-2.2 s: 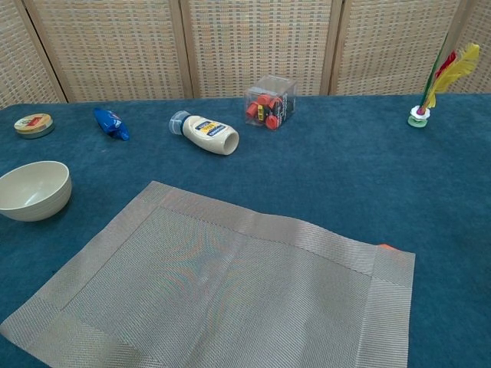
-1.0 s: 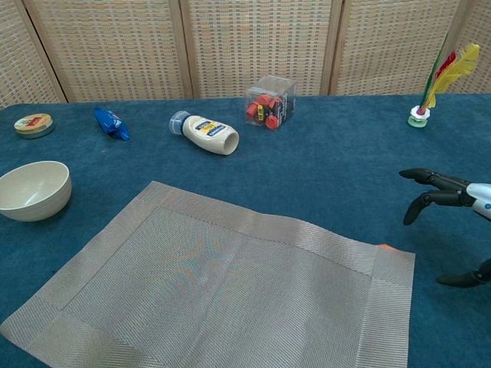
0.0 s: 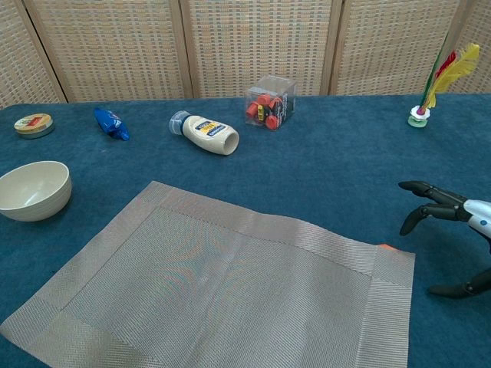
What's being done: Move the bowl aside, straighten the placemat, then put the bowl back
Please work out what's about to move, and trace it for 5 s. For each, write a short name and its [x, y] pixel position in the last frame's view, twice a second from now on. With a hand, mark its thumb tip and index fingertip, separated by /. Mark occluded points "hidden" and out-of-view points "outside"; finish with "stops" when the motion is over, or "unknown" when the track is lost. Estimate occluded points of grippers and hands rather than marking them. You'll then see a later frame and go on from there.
grey woven placemat: [226, 295] [224, 295] [219, 294] [216, 294] [212, 294] [214, 293] [215, 292] [216, 291] [232, 284] [248, 276] [254, 268]
small orange carrot: [393, 259] [393, 259] [393, 259] [390, 261] [384, 258] [386, 251] [387, 249] [390, 242] [400, 218] [397, 189] [384, 169]
right robot hand: [429, 290]/[402, 234] [409, 291]/[388, 238] [398, 281]/[389, 238] [394, 284]/[381, 244] [385, 278]/[380, 243] [393, 264]/[385, 246] [395, 260]/[390, 249] [400, 253]/[394, 244] [410, 228]/[404, 219] [408, 196]/[401, 189] [396, 173]/[388, 165]

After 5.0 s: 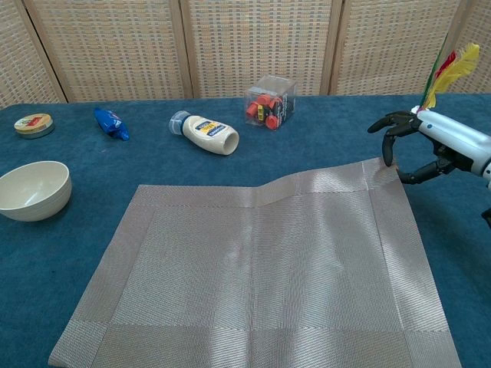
cream bowl: [33, 191] [33, 191] [33, 191] [33, 191] [33, 191] [33, 191] [33, 191] [45, 179] [62, 168] [122, 153] [209, 186]
small orange carrot: [384, 169] [366, 161] [360, 172] stops
right robot hand: [396, 173]/[388, 165] [377, 162]/[370, 156] [397, 180]/[374, 107] [481, 174]/[471, 78] outside outside outside outside outside outside outside
left robot hand: outside outside outside outside outside [0, 220]/[3, 187] [5, 228]/[18, 202] [18, 200]/[29, 184] [25, 176]/[39, 162] [83, 158]/[97, 145] [170, 190]/[186, 177]

